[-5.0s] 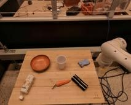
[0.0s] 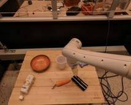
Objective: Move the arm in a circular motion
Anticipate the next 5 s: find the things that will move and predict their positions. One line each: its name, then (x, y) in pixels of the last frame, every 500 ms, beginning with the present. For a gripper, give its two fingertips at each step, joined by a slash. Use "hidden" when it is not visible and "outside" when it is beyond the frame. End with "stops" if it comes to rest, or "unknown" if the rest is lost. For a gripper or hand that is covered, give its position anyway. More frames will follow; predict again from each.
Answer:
robot's right gripper: (76, 75)/(70, 62) (77, 71)/(70, 59) (77, 69)/(70, 57) (78, 69)/(71, 57) (79, 69)/(72, 57) (80, 69)/(72, 57) (80, 69)/(72, 58) (80, 69)/(71, 58) (80, 69)/(71, 58) (80, 68)/(71, 58) (79, 62)/(71, 52)

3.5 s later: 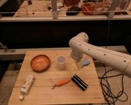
robot's right gripper: (80, 69)/(71, 58) (80, 69)/(71, 58) (80, 68)/(71, 58) (79, 62)/(71, 52) (87, 65)/(80, 54) (91, 72)/(84, 60) (91, 80)/(83, 66) (77, 76)/(68, 63) (67, 65)/(56, 56) (68, 58)/(58, 51) (73, 58)/(63, 50)

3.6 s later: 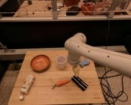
robot's right gripper: (74, 75)/(64, 63) (67, 63)/(56, 54) (69, 58)/(59, 50) (73, 58)/(64, 50) (78, 59)/(70, 52) (83, 62)/(75, 54) (89, 66)/(81, 57) (96, 72)/(88, 61) (112, 88)/(104, 72) (113, 90)/(107, 73) (97, 83)/(91, 67)

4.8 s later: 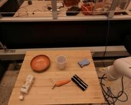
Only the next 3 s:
robot's right gripper: (105, 86)/(99, 70) (88, 80)/(82, 64) (72, 72)/(65, 58) (68, 62)/(59, 51) (74, 59)/(66, 49) (86, 61)/(80, 50) (95, 71)/(89, 58)

